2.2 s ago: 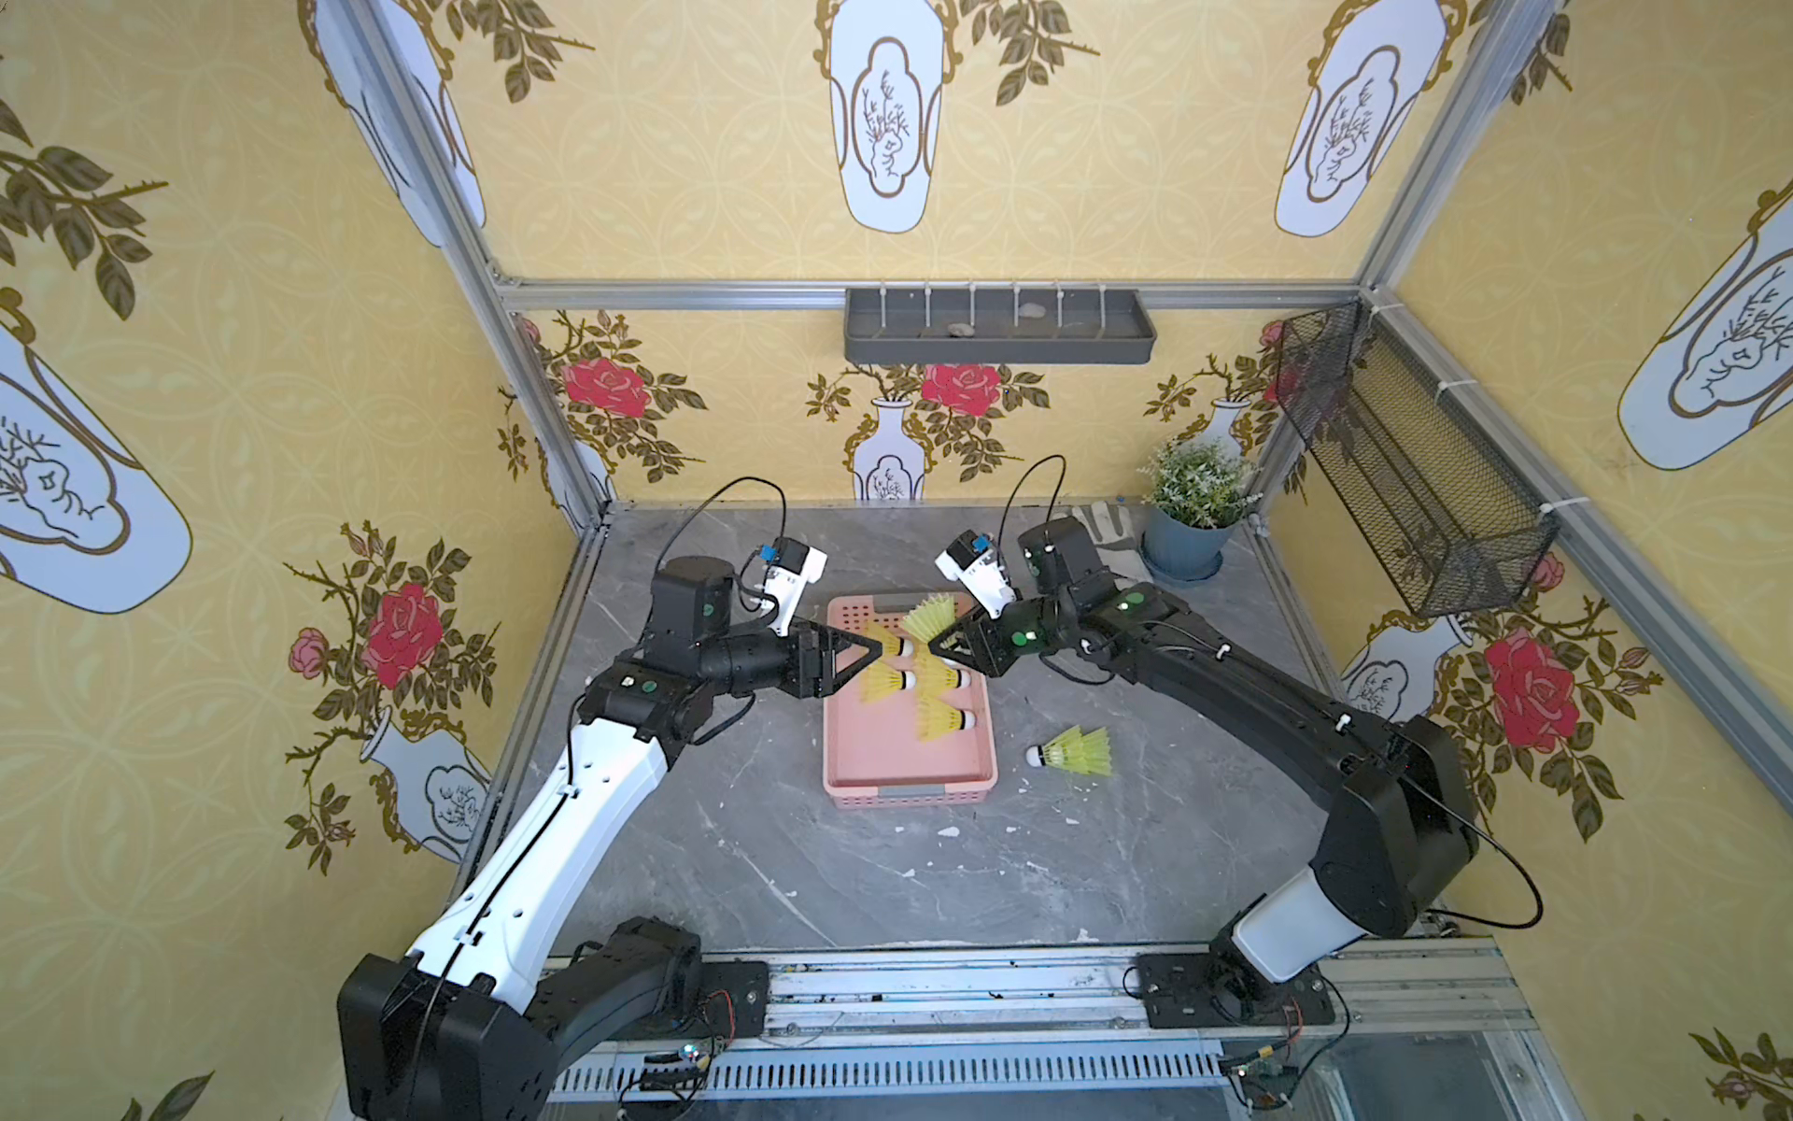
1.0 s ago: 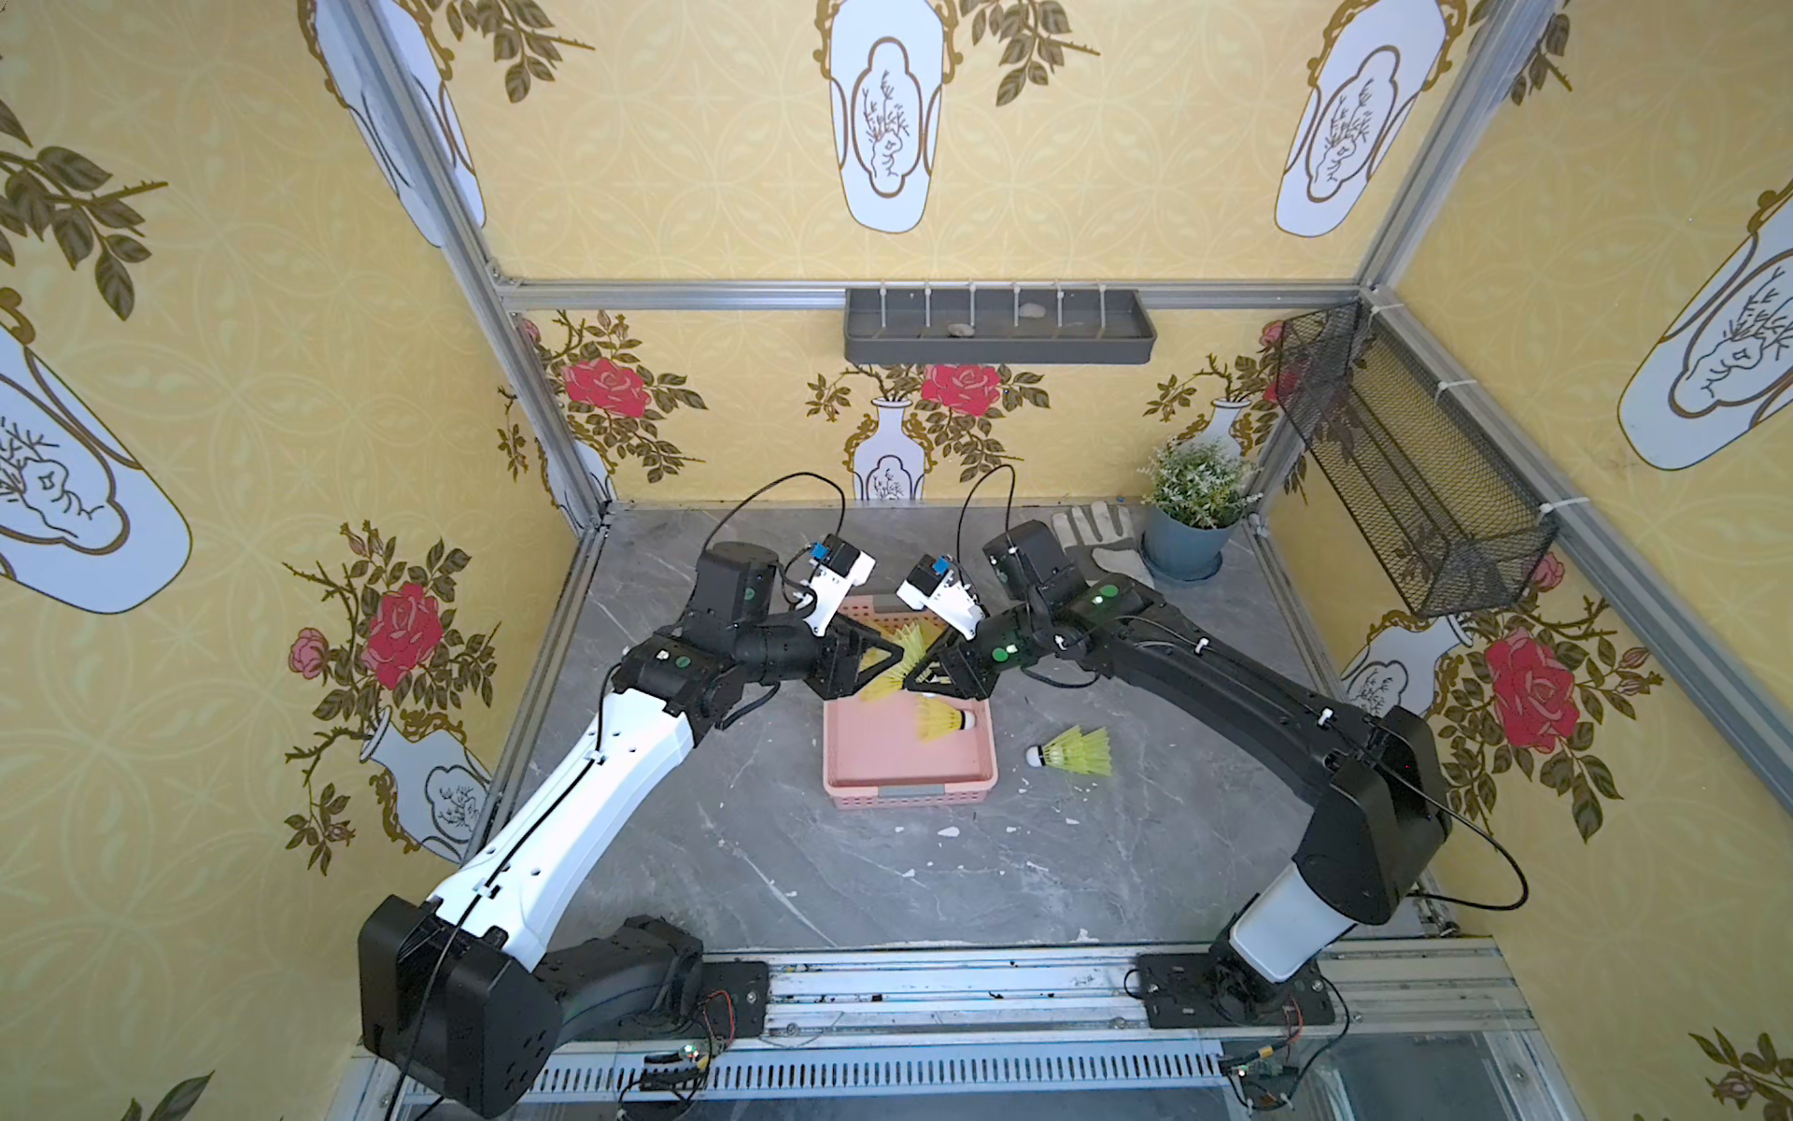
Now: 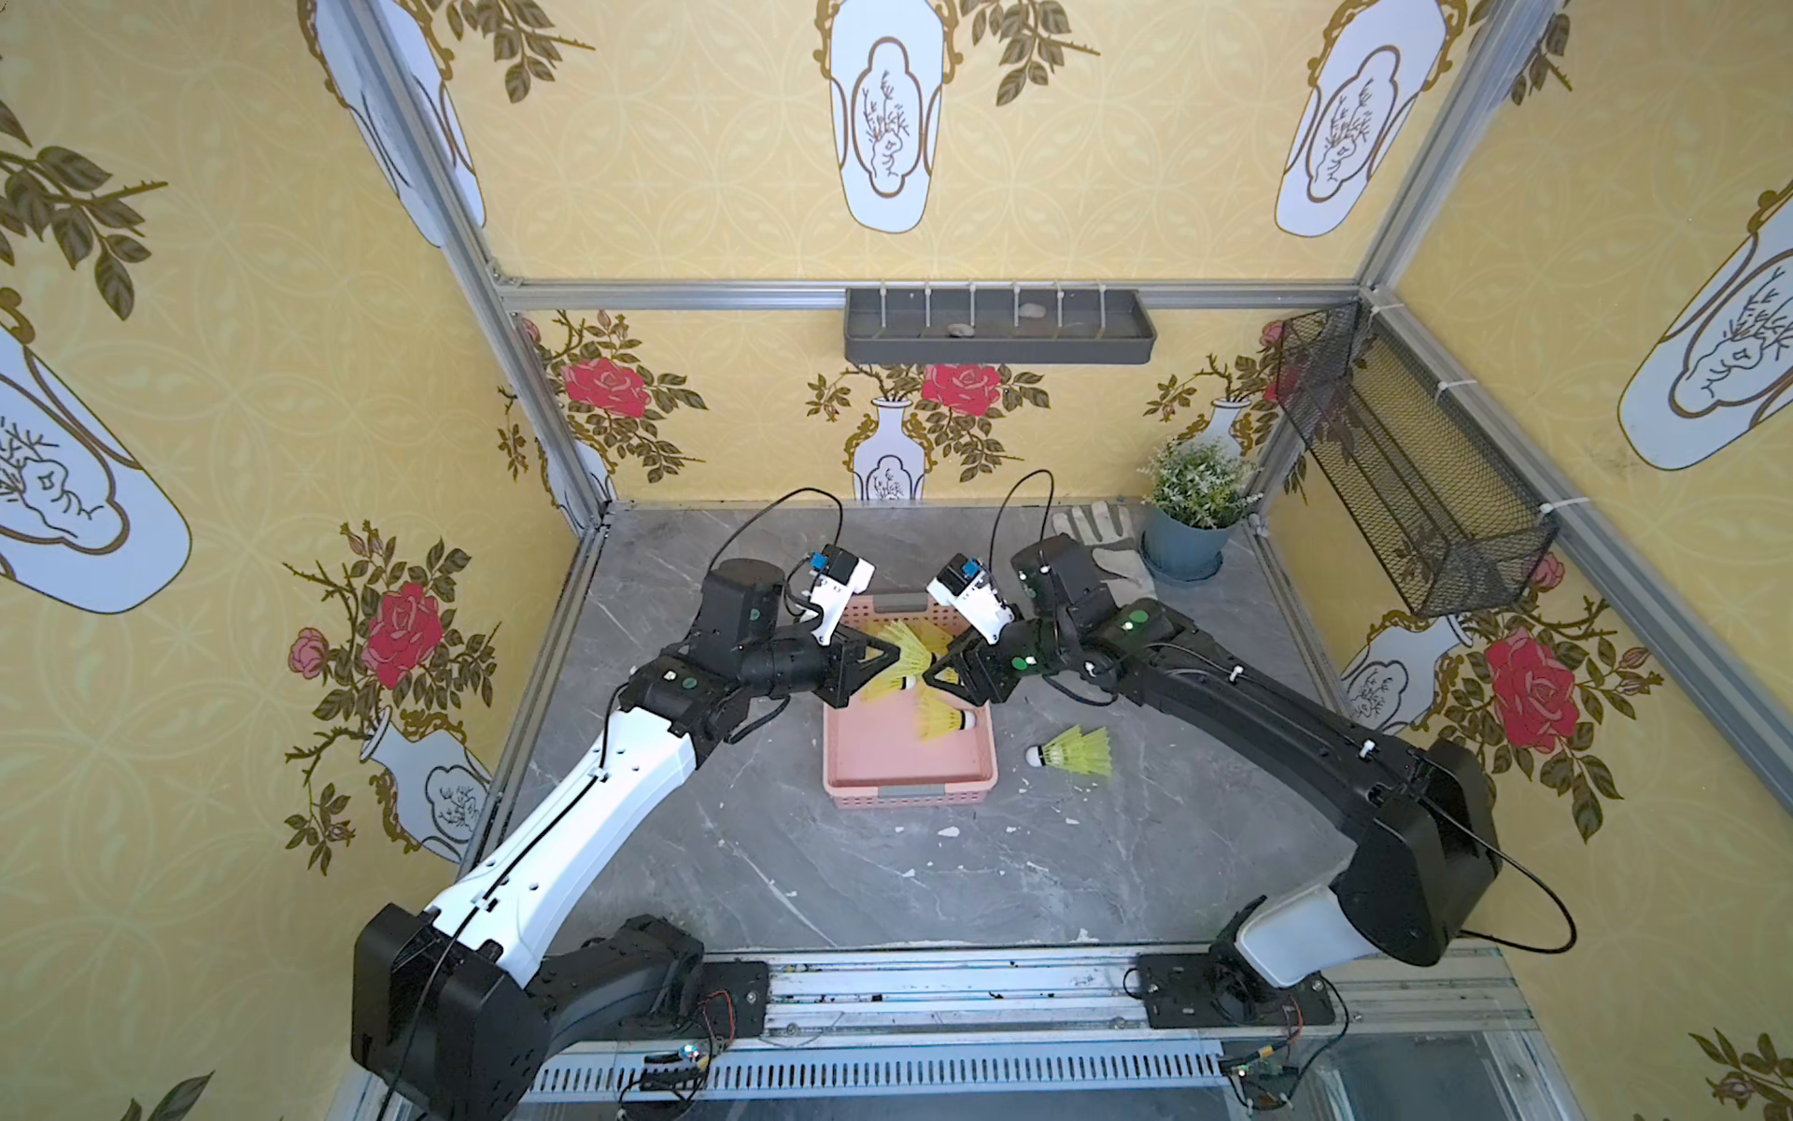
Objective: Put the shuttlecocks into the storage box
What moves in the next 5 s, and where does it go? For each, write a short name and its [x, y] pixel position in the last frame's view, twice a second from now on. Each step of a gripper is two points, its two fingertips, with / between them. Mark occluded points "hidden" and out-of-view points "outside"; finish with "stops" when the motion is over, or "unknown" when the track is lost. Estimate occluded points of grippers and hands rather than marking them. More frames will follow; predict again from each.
yellow shuttlecock: [902, 653] [896, 670] [889, 687] [883, 703] [891, 712] stops
left gripper: [899, 650]/[896, 656] [895, 666]/[892, 673] [890, 682]/[887, 689] [885, 698]/[883, 706] [894, 701]/[891, 709] [898, 703]/[895, 711] [899, 706]/[896, 714] [902, 706]/[896, 719] [900, 700]/[892, 722] [890, 672]/[882, 702] [849, 650]/[841, 679]
right gripper: [922, 673]/[930, 687] [949, 662]/[961, 683] [976, 652]/[992, 679] [1003, 642]/[1023, 675] [1006, 642]/[1025, 675] [1006, 642]/[1025, 675] [1006, 642]/[1025, 675] [1006, 642]/[1025, 675] [1006, 642]/[1025, 675] [1019, 654]/[1035, 691] [1040, 702]/[1050, 738]

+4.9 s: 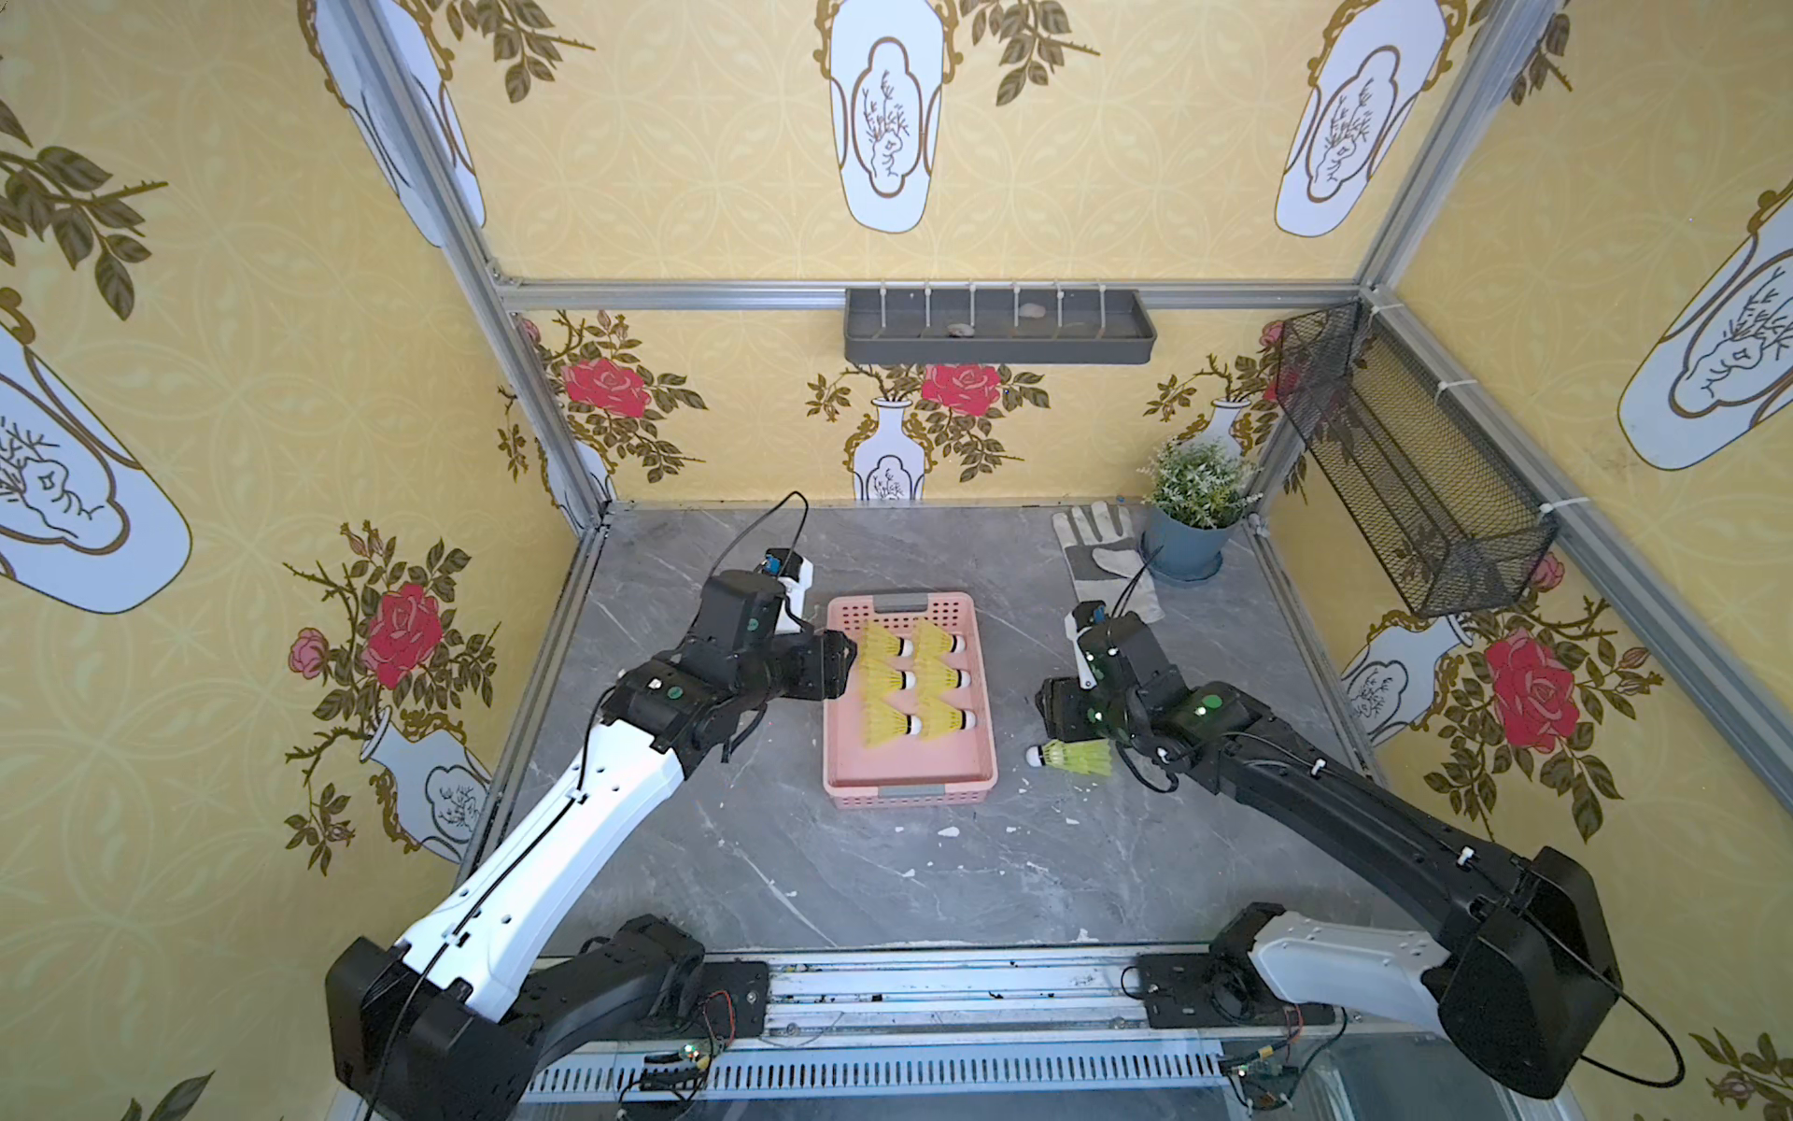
yellow shuttlecock: [1056, 751] [1056, 751] [1056, 747] [1056, 743] [1056, 741] [1056, 742] [1060, 747] [1058, 754] [1053, 774] [1050, 793] [1048, 799]
left gripper: [855, 647]/[846, 675] [829, 661]/[818, 692] stops
right gripper: [1039, 692]/[1051, 729] [1042, 739]/[1048, 775] [1060, 717]/[1055, 751] [1058, 680]/[1054, 711] [1052, 668]/[1053, 701] [1057, 679]/[1057, 713] [1069, 698]/[1065, 730] [1073, 716]/[1067, 740] [1074, 711]/[1072, 728] [1072, 699]/[1072, 710] [1060, 682]/[1061, 693]

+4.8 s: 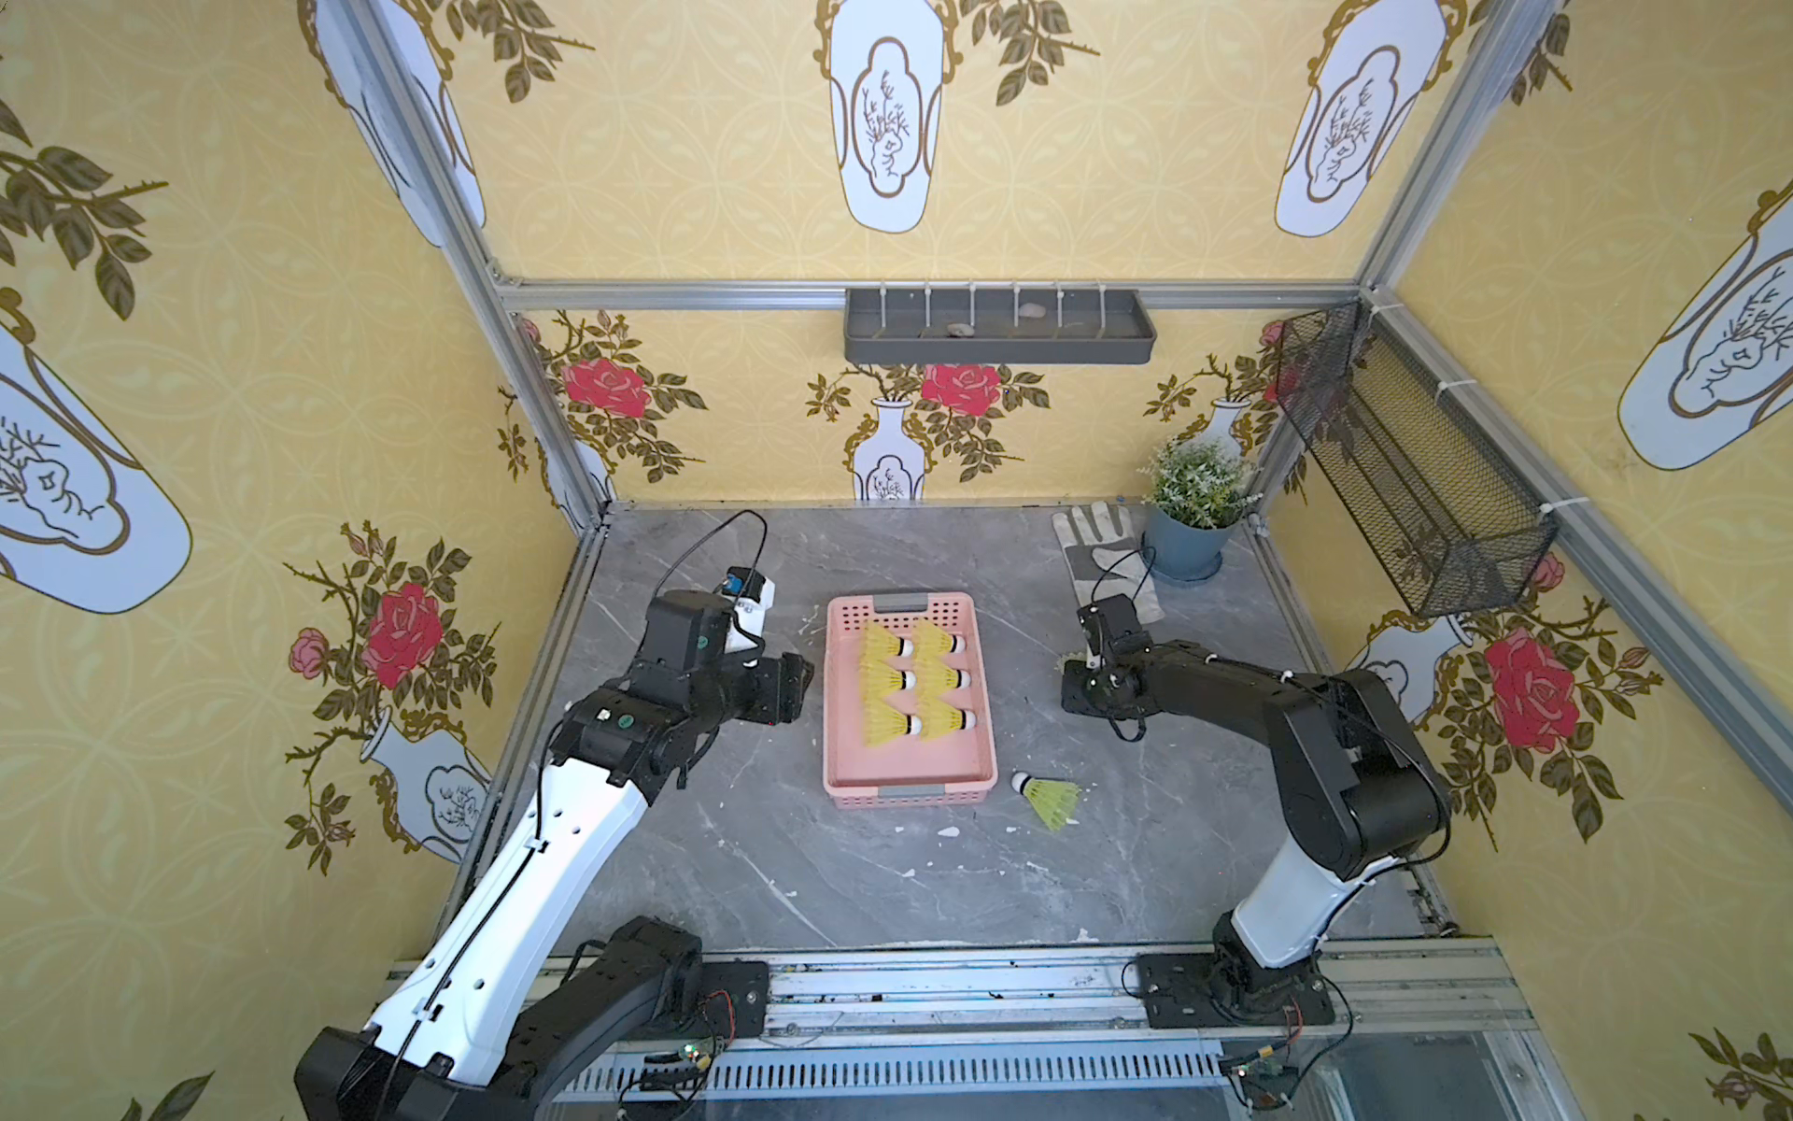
yellow shuttlecock: hidden [1059, 645] [990, 630] [937, 648] [928, 657] [925, 666] [916, 687] [907, 710] [924, 739] [938, 753] [945, 763]
left gripper: [812, 661]/[801, 692] [832, 664]/[824, 689] [884, 653]/[877, 668] [912, 653]/[902, 670] [919, 657]/[911, 669] [921, 661]/[918, 667] [915, 677]/[912, 683] [907, 694]/[904, 702] [917, 718]/[914, 727] [934, 733]/[930, 741] [944, 741]/[938, 749]
right gripper: [1065, 689]/[1065, 701] [1051, 667]/[1053, 678] [986, 654]/[989, 663] [937, 675]/[939, 684] [928, 687]/[933, 696] [925, 697]/[933, 708] [967, 676]/[980, 698] [1016, 650]/[1034, 686] stops

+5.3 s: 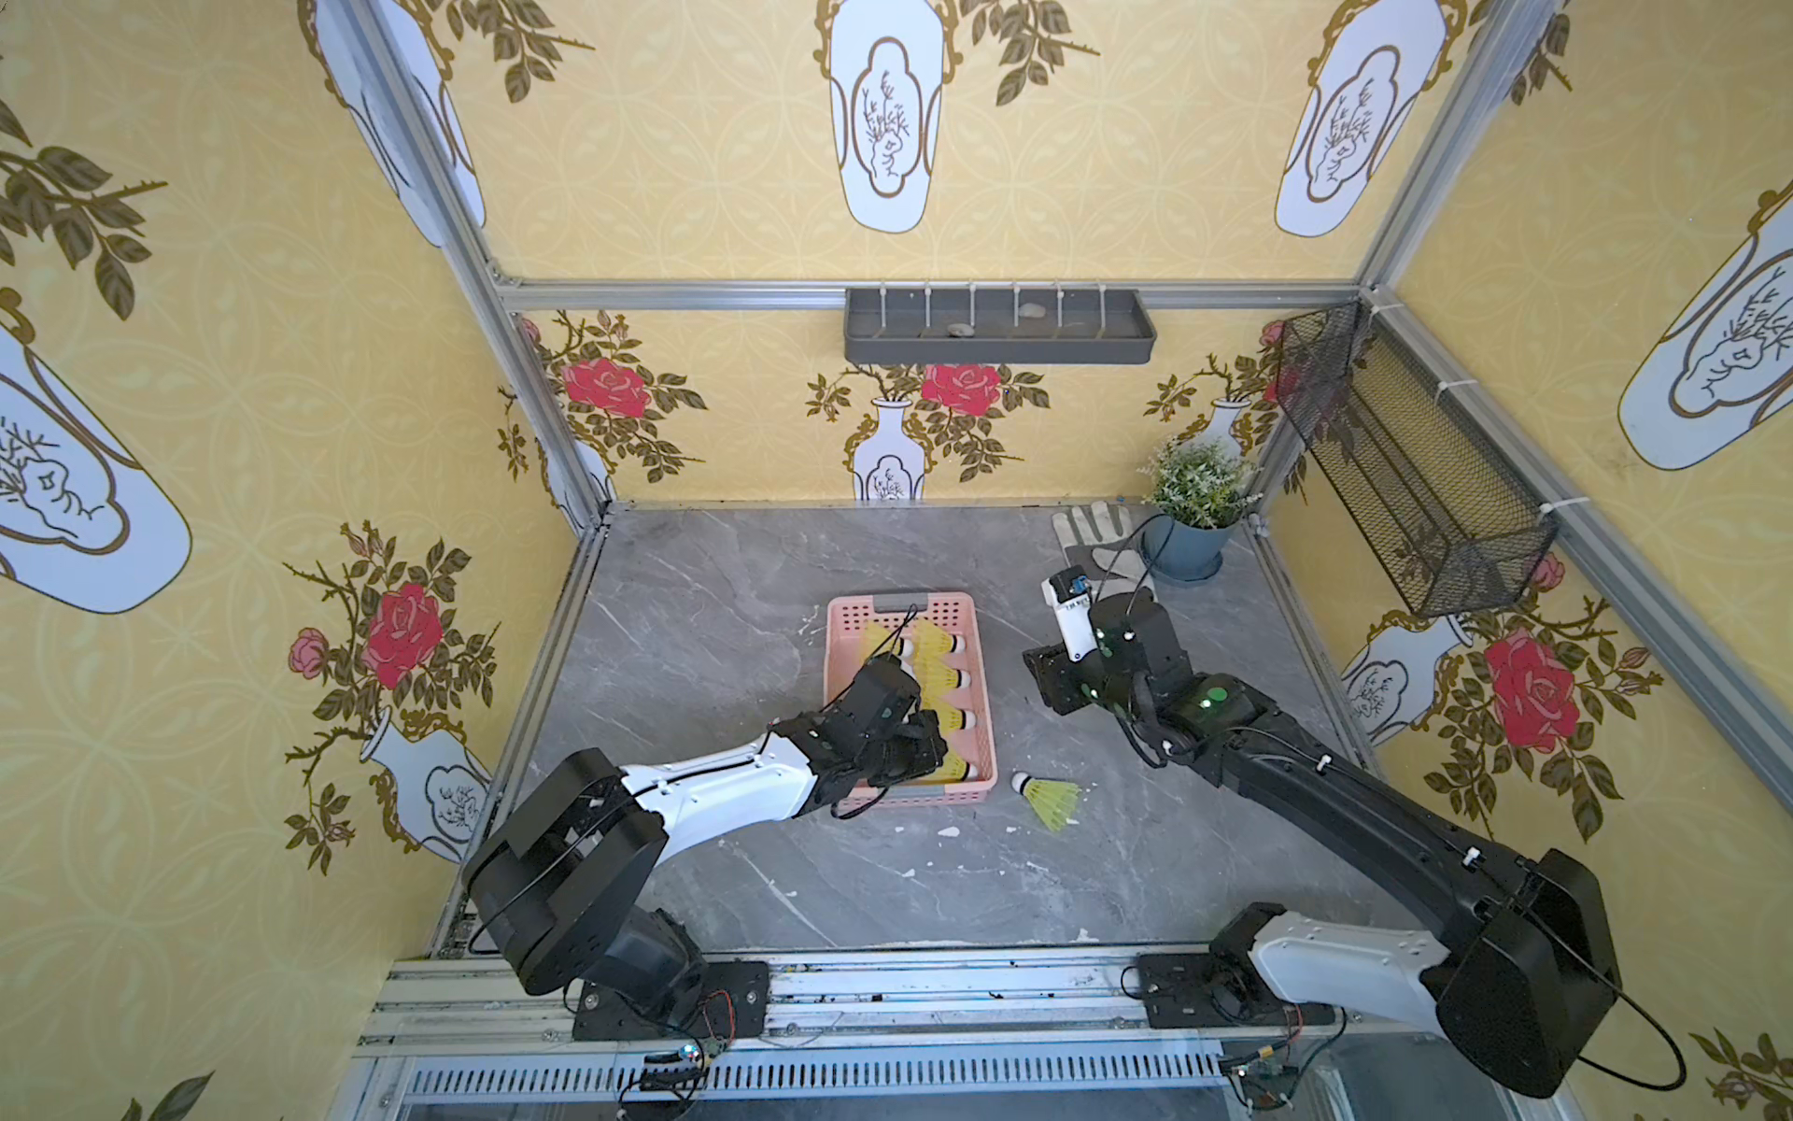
yellow shuttlecock: [1048, 799] [1048, 799] [1048, 799] [1048, 799] [1048, 799] hidden hidden [1045, 773] [1038, 735] [1030, 725] [1017, 716]
left gripper: [947, 745]/[941, 754] [951, 745]/[943, 758] [961, 739]/[948, 761] [958, 720]/[944, 751] [860, 664]/[852, 698] [824, 670]/[812, 703] [810, 667]/[798, 701] stops
right gripper: [1023, 653]/[1045, 692] [1021, 655]/[1043, 694] [1020, 656]/[1042, 695] [1025, 653]/[1045, 692] [1020, 712]/[1039, 748] [1003, 796]/[1023, 830] [1006, 807]/[1023, 841] [1025, 785]/[1037, 821] [1031, 751]/[1035, 787] [1015, 723]/[1015, 757] [1002, 731]/[1002, 753]

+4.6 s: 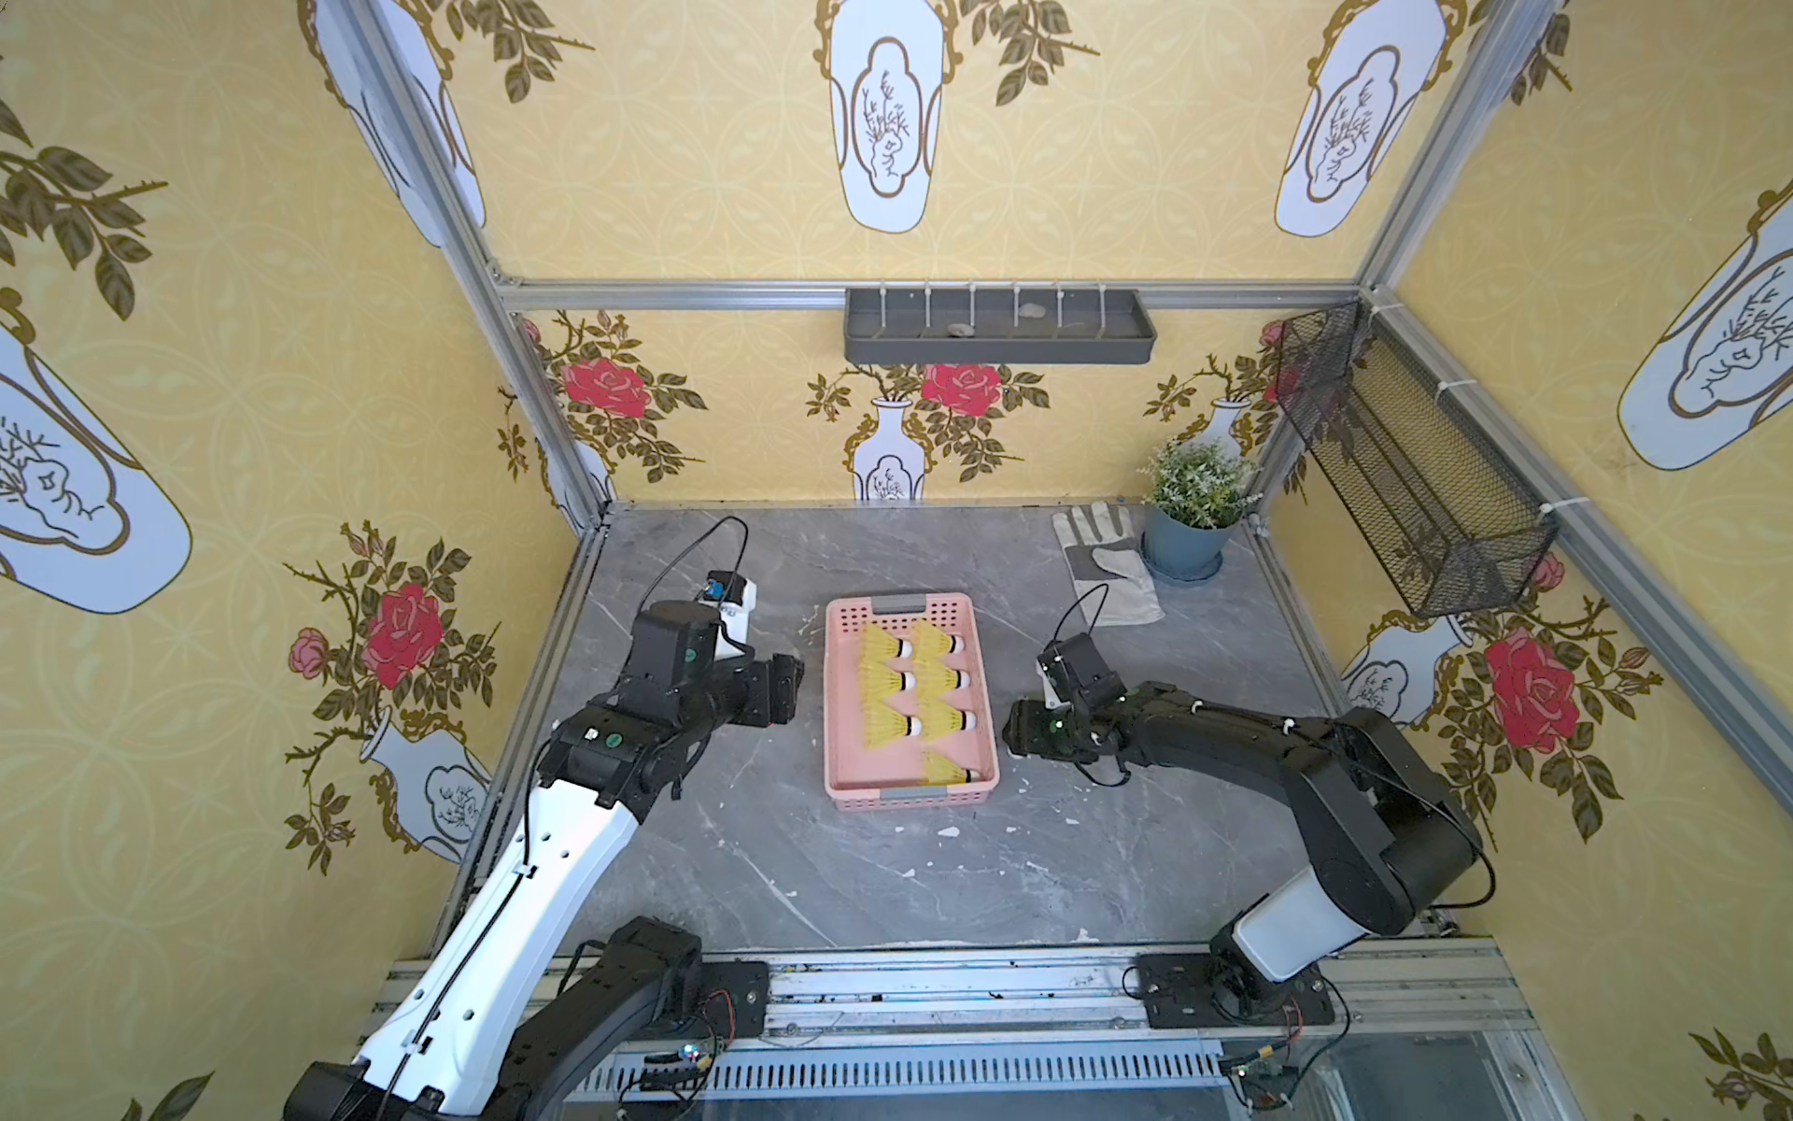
yellow shuttlecock: [1028, 723] [1014, 715] [1025, 703] [985, 668] [953, 675] [925, 682] [915, 686] [896, 690] [885, 707] [895, 726] [902, 738]
left gripper: [801, 664]/[790, 698] [798, 664]/[787, 698] [801, 664]/[790, 698] [866, 657]/[860, 674] [897, 666]/[890, 681] [921, 673]/[913, 686] [917, 675]/[913, 682] [895, 673]/[893, 681] [882, 688]/[879, 696] [893, 706]/[890, 714] [902, 716]/[899, 725]
right gripper: [1011, 717]/[1011, 751] [1000, 734]/[1000, 754] [1017, 740]/[1020, 754] [980, 695]/[983, 703] [948, 707]/[950, 716] [923, 718]/[926, 727] [927, 720]/[934, 733] [974, 684]/[986, 708] [1016, 664]/[1033, 703] stops

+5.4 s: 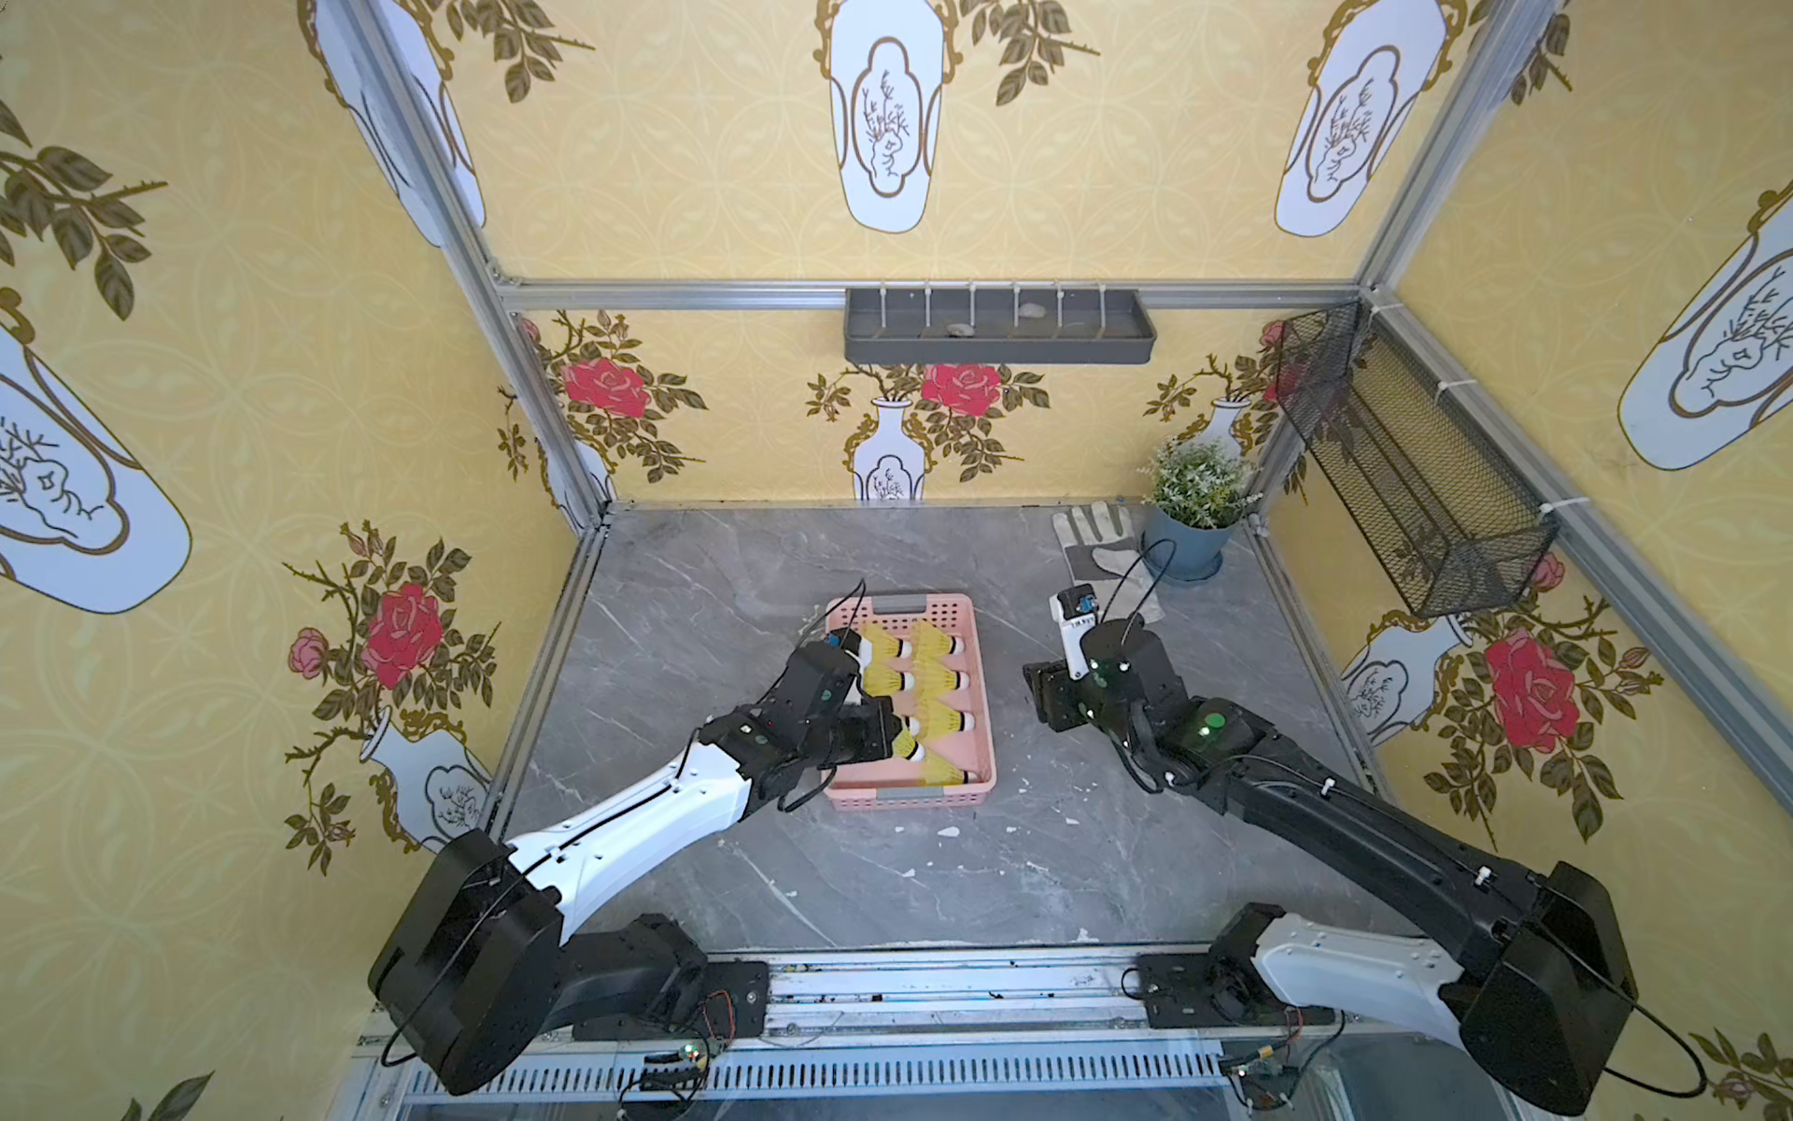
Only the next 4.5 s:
left gripper: [902, 723]/[899, 731] [900, 736]/[894, 747] [905, 746]/[900, 757] [908, 748]/[902, 759] [913, 743]/[899, 768] [910, 734]/[899, 765] [836, 704]/[855, 747] [690, 682]/[790, 685] [639, 675]/[751, 675] [628, 661]/[726, 659]
right gripper: [1023, 670]/[1042, 709] [1023, 670]/[1042, 709] [1023, 673]/[1042, 712] [1023, 675]/[1042, 715] [1025, 675]/[1042, 715] [1028, 675]/[1045, 715] [1074, 659]/[1087, 703] [1127, 644]/[1143, 688] [1185, 642]/[1210, 681] [1222, 642]/[1278, 670]

